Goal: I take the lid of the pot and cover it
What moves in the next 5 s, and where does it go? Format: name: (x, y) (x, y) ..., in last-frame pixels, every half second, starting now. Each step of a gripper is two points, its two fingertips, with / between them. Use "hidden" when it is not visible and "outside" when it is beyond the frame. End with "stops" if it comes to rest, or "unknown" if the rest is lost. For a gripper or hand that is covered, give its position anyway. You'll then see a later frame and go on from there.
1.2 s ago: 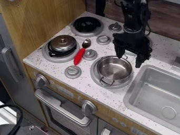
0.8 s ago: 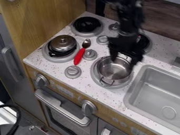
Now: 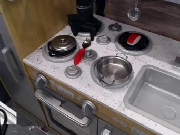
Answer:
round steel pot lid: (63, 43) (63, 43) (63, 43) (62, 42) (62, 43) (73, 41) (93, 43) (114, 55) (118, 62) (118, 67) (118, 66)
black robot gripper: (75, 36)/(92, 40) (56, 33)/(72, 36) (52, 39)/(68, 42) (54, 40)/(67, 42) (58, 41)/(65, 42) (71, 40)/(75, 41) (91, 44)/(95, 45) (111, 57)/(116, 59) (114, 63)/(119, 65) (114, 67)/(119, 69) (107, 64)/(118, 70)

